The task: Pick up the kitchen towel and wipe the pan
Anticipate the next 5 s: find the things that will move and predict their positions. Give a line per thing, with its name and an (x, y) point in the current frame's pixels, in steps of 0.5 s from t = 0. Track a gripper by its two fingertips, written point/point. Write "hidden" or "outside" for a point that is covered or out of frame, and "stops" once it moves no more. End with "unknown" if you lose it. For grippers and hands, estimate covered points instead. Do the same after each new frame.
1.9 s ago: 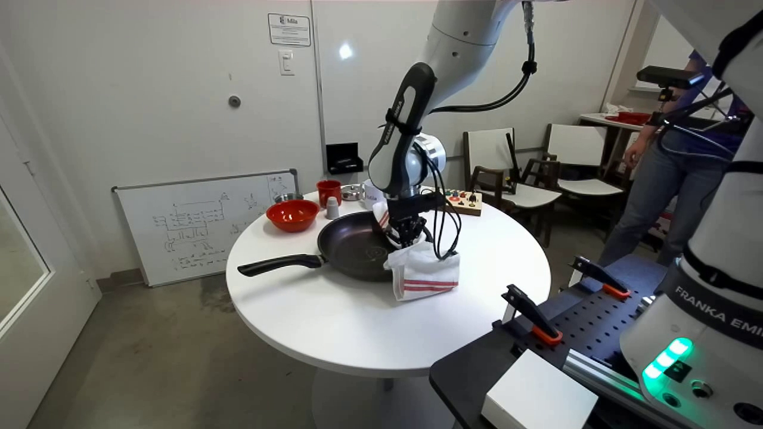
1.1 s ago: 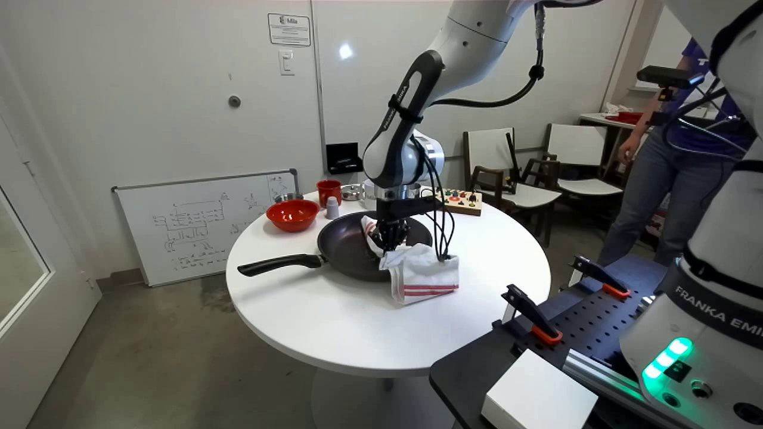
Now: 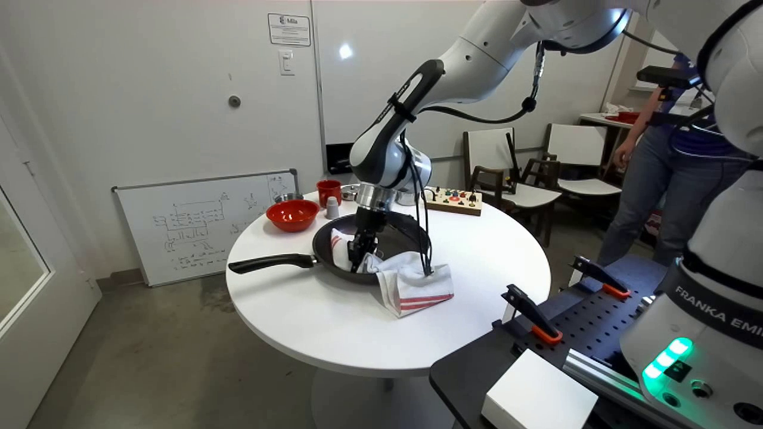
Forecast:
white kitchen towel with red stripes: (399, 273) (395, 275) (388, 276) (382, 276) (380, 274) (381, 271) (383, 270) (386, 268) (388, 267) stops
gripper: (355, 279)/(355, 279) (346, 278)/(345, 279) (333, 273)/(333, 273) (324, 267)/(323, 267) (326, 252)/(326, 253) (333, 244)/(332, 245) (343, 238)/(342, 239) (353, 236)/(353, 237) (370, 234)/(369, 235) (381, 234)/(380, 235) (389, 234)/(388, 234)

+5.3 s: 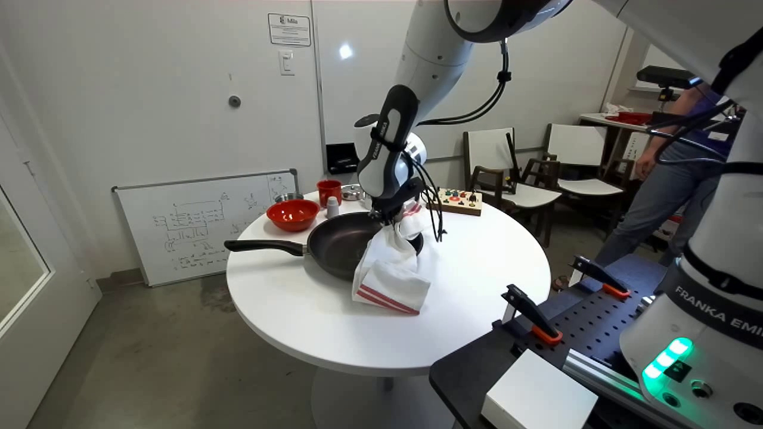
white kitchen towel with red stripes: (392, 262) (395, 257) (401, 253) (407, 251) (418, 248) (436, 244) (453, 242) (459, 248) (465, 255) stops
gripper: (391, 226)/(390, 227) (391, 212)/(390, 213) (409, 203)/(408, 204) (425, 204)/(424, 205) (438, 197)/(437, 197) (468, 183)/(467, 184) (493, 180)/(492, 180) (509, 181)/(508, 182) (512, 191)/(511, 192) (491, 211)/(490, 212) (491, 209)/(490, 209)

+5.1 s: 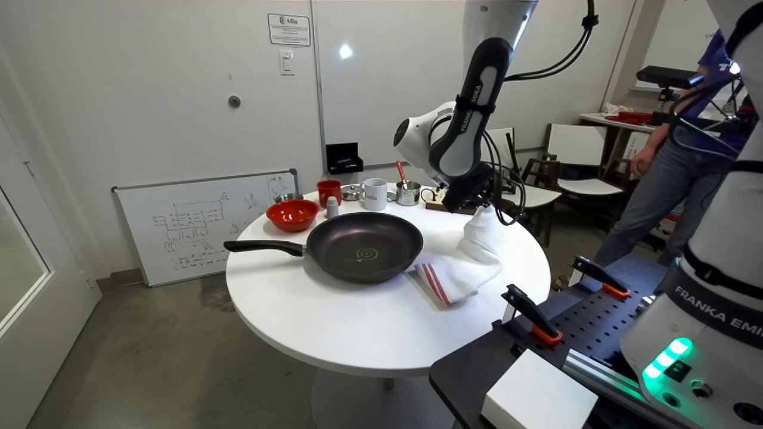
gripper: (493, 206)/(492, 207) (500, 198)/(499, 199) (491, 220)/(490, 221) (498, 226)/(497, 226) (496, 225)/(495, 225) (490, 224)/(475, 227) (481, 208)/(452, 211) (491, 208)/(459, 208) (473, 232)/(439, 231) (479, 240)/(450, 242) (477, 248)/(460, 250)

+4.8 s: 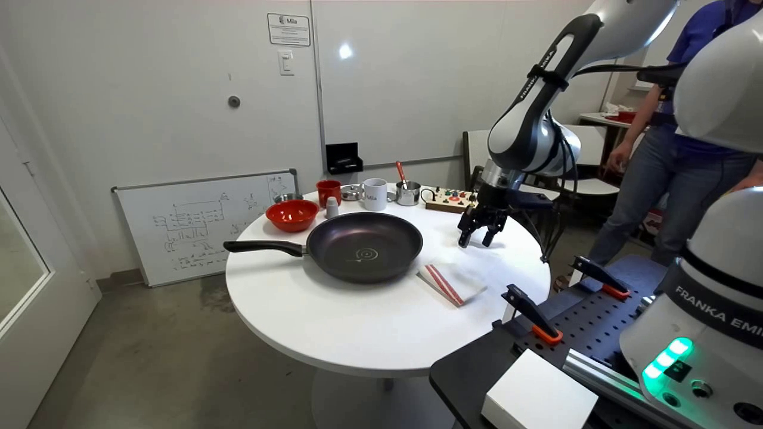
gripper: (484, 245)/(462, 247) (467, 250)/(456, 252) (476, 267)/(479, 265) (469, 275)/(471, 277) (458, 268)/(458, 276) (463, 263)/(457, 272) (467, 267)/(459, 274) (468, 270)/(460, 276) (469, 273)/(460, 278) stops

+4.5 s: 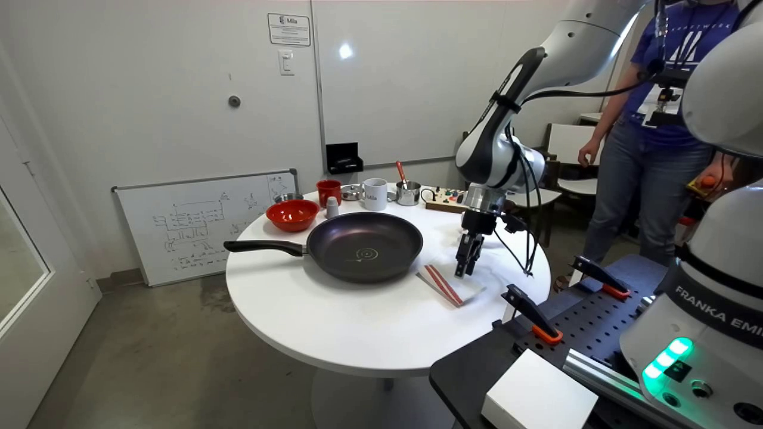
white kitchen towel with red stripes: (458, 265) (456, 266) (455, 268) (453, 269) (453, 269) (449, 269) (447, 269) (448, 268) (450, 274) (448, 284) (445, 291)
gripper: (467, 274)/(459, 279) (464, 276)/(455, 280) (458, 279)/(453, 282) (456, 282)/(456, 282) (455, 283)/(455, 283) (444, 276)/(444, 276) (436, 273)/(436, 273) (432, 275)/(432, 275) (438, 288)/(439, 288) (436, 317)/(436, 317) (431, 317)/(438, 312)

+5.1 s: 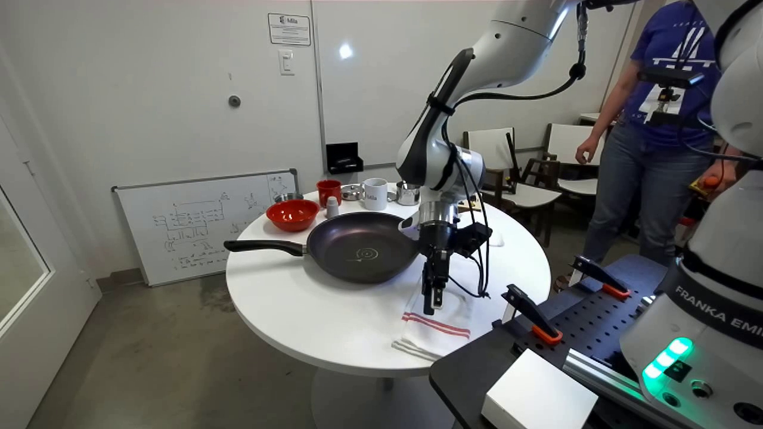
gripper: (431, 315)/(438, 310) (436, 286)/(441, 288) (449, 266)/(449, 272) (456, 246)/(452, 260) (466, 239)/(458, 252) (464, 216)/(448, 229) (457, 201)/(434, 213) (455, 211)/(429, 221) (470, 207)/(443, 217) (475, 213)/(447, 220) (474, 222)/(446, 222)

